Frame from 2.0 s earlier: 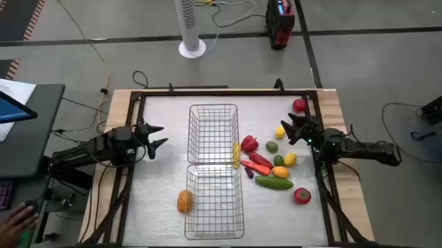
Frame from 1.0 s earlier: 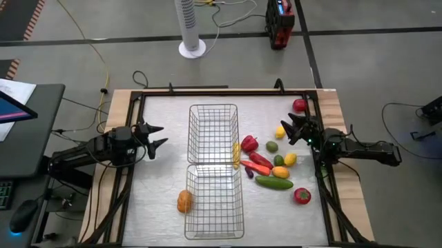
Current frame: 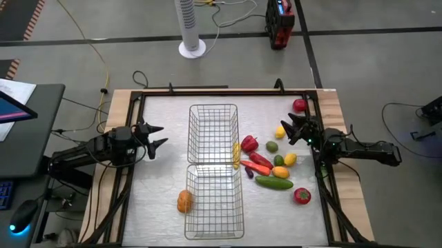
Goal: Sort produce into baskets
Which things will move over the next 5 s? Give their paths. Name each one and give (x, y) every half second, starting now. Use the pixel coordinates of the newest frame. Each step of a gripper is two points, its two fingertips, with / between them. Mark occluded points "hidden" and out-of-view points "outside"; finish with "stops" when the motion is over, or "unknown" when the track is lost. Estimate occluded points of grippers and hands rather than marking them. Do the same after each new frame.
robot's left gripper: (164, 130)/(168, 139) (164, 130)/(168, 139) (164, 130)/(168, 139) (164, 129)/(168, 138) (163, 122)/(167, 127) (162, 119)/(165, 124) (160, 115)/(164, 120) (169, 117)/(171, 123) (177, 132)/(175, 142) (177, 153)/(176, 163) (165, 174)/(168, 184)
robot's right gripper: (281, 121)/(289, 114) (281, 121)/(289, 114) (281, 121)/(289, 114) (281, 121)/(289, 114) (281, 121)/(289, 114) (284, 118)/(289, 112) (283, 118)/(290, 111) (275, 125)/(281, 117) (274, 130)/(275, 122) (282, 136)/(279, 124) (285, 132)/(283, 119)

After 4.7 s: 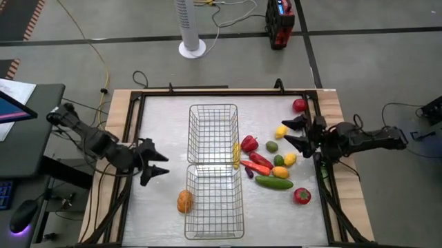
orange-brown potato: (184, 201) (184, 201) (184, 201) (184, 201) (184, 201) (184, 201) (186, 203) (174, 198) (166, 196) (169, 187) (178, 167)
robot's left gripper: (169, 160)/(169, 171) (166, 179)/(169, 190) (167, 194)/(171, 204) (176, 197)/(177, 209) (176, 192)/(178, 206) (180, 185)/(185, 201) (181, 188)/(186, 204) (164, 184)/(169, 198) (158, 192)/(167, 204) (158, 190)/(167, 202) (157, 185)/(162, 196)

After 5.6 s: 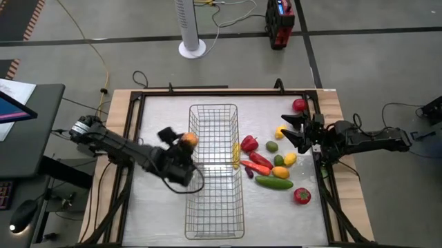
orange-brown potato: (188, 143) (206, 138) (209, 137) (206, 135) stops
green cucumber: (274, 183) (274, 183) (274, 183) (274, 183) (274, 183) hidden hidden hidden hidden (238, 175) (228, 180)
robot's left gripper: (184, 134)/(192, 147) (201, 127)/(208, 144) (206, 140)/(212, 156) (208, 144)/(212, 159) (193, 123)/(199, 138) (192, 120)/(199, 134) (194, 120)/(200, 136) (199, 125)/(201, 141) (181, 124)/(183, 140) stops
robot's right gripper: (281, 129)/(281, 116) (279, 131)/(280, 117) (264, 138)/(269, 125) (254, 165)/(258, 150) (254, 178)/(257, 162) (265, 187)/(267, 171) (269, 191)/(272, 177) (272, 188)/(274, 179) (276, 175)/(277, 166) (233, 178)/(234, 167) (226, 177)/(227, 163)

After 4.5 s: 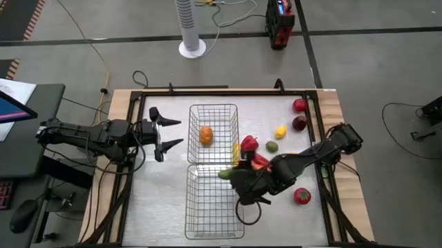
green cucumber: (238, 175) (228, 180) (217, 185) (211, 187) hidden hidden hidden hidden hidden (222, 136) (222, 137)
robot's left gripper: (181, 122)/(183, 138) (180, 122)/(183, 137) (181, 122)/(183, 138) (180, 122)/(183, 138) (164, 115)/(166, 131) (163, 116)/(165, 131) (163, 116)/(165, 132) (164, 117)/(167, 132) stops
robot's right gripper: (233, 178)/(234, 167) (226, 177)/(227, 163) (227, 184)/(227, 169) (214, 195)/(211, 182) (207, 199)/(200, 182) (210, 194)/(204, 182) (214, 189)/(209, 181) (210, 185)/(206, 177) (207, 154)/(205, 144) (219, 141)/(218, 128) (239, 143)/(242, 128)

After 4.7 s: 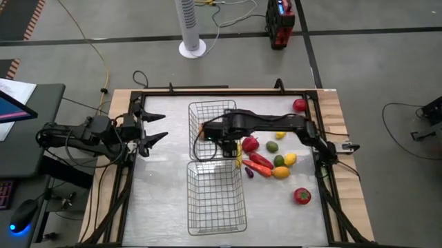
green cucumber: (222, 136) (222, 138) (222, 139) (222, 141) (222, 141) (219, 140) (213, 140) stops
long red pepper: (260, 161) (261, 160) (261, 160) (261, 156) (259, 142) (242, 135) (219, 150) (213, 152) stops
orange carrot: (258, 168) (258, 168) (258, 168) (258, 168) (258, 168) (258, 168) (258, 168) (258, 168) (258, 168) (258, 166) (247, 161)
robot's right gripper: (229, 141)/(229, 126) (248, 146)/(252, 132) (255, 157)/(260, 145) (256, 163)/(261, 152) (258, 155)/(261, 147) (228, 128)/(233, 119) (226, 136)/(231, 123) (250, 165)/(255, 153) (255, 172)/(260, 162) (259, 174)/(263, 166) (260, 149)/(265, 142)

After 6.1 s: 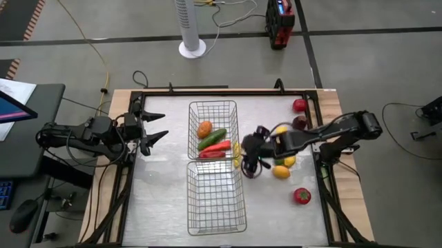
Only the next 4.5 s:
small purple eggplant: (249, 172) (250, 172) (251, 171) (252, 170) (253, 168) hidden hidden hidden hidden (227, 143)
robot's right gripper: (240, 154)/(246, 141) (244, 172)/(249, 161) (245, 177)/(250, 166) (251, 164)/(253, 161) (255, 155)/(256, 152) (254, 172)/(256, 162) (250, 173)/(251, 164) (251, 169)/(252, 164) (256, 156)/(257, 153) (226, 146)/(227, 142)

